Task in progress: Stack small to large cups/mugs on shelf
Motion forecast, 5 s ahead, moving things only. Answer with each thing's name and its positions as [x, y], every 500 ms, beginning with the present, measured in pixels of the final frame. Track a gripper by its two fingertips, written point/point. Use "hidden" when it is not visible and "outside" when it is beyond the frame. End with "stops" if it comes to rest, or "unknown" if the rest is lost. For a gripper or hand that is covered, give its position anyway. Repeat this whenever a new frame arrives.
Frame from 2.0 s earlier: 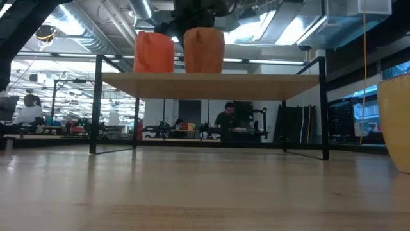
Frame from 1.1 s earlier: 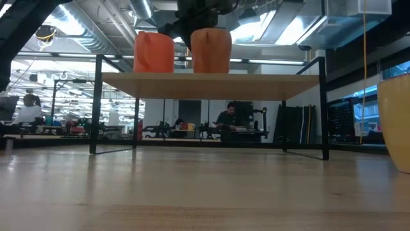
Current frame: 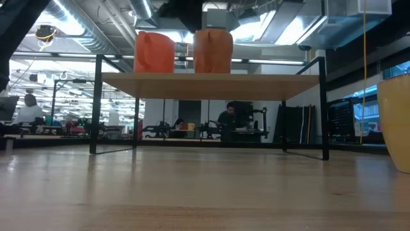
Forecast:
robot's left gripper: [193, 33]/[197, 31] [183, 0]/outside outside outside outside outside outside outside outside outside outside
robot's right gripper: outside outside outside [223, 3]/[224, 4] [225, 19]/[225, 19] [220, 30]/[221, 30] [220, 32]/[220, 32] [221, 37]/[222, 37] [224, 39]/[224, 40] outside outside

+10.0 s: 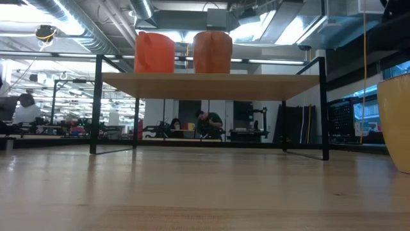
yellow and white mug: [400, 122] [400, 122] [400, 122] [400, 122] [395, 114] [391, 107] [368, 69] [330, 23] [290, 19] [274, 27] [269, 38]
robot's right gripper: outside outside outside outside outside outside outside [356, 3]/[358, 4] [303, 4]/[305, 5] [284, 22]/[286, 23] [279, 34]/[281, 35]

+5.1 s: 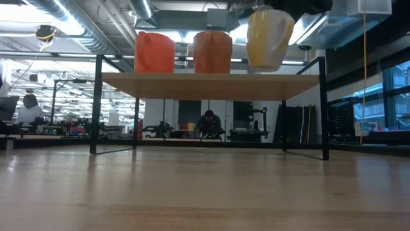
yellow and white mug: [268, 40] [270, 47] [267, 48] [267, 51] stops
robot's right gripper: [279, 36]/[281, 37] [280, 44]/[283, 45] [280, 46]/[282, 46] [279, 46]/[283, 47] [278, 45]/[283, 46] [265, 22]/[269, 24] [268, 24]/[272, 26] [266, 16]/[266, 16] outside outside [324, 32]/[324, 32]

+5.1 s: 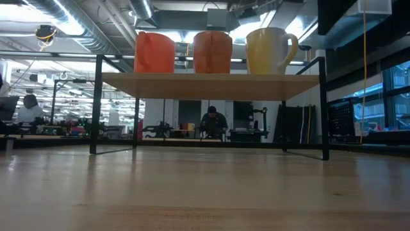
robot's right gripper: [321, 35]/[321, 35] [305, 20]/[305, 20] [295, 27]/[295, 27] [300, 37]/[300, 37] [299, 47]/[299, 47] [290, 45]/[290, 45] [283, 43]/[283, 43] [282, 42]/[282, 42] [279, 41]/[279, 41] [275, 41]/[275, 41] [286, 34]/[289, 35]

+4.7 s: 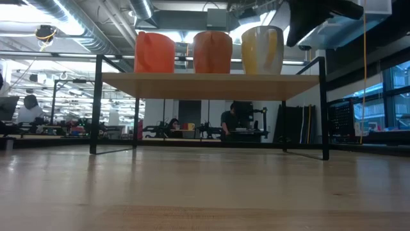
robot's right gripper: [285, 45]/[286, 46] [285, 11]/[288, 12] outside outside outside outside outside outside outside outside outside

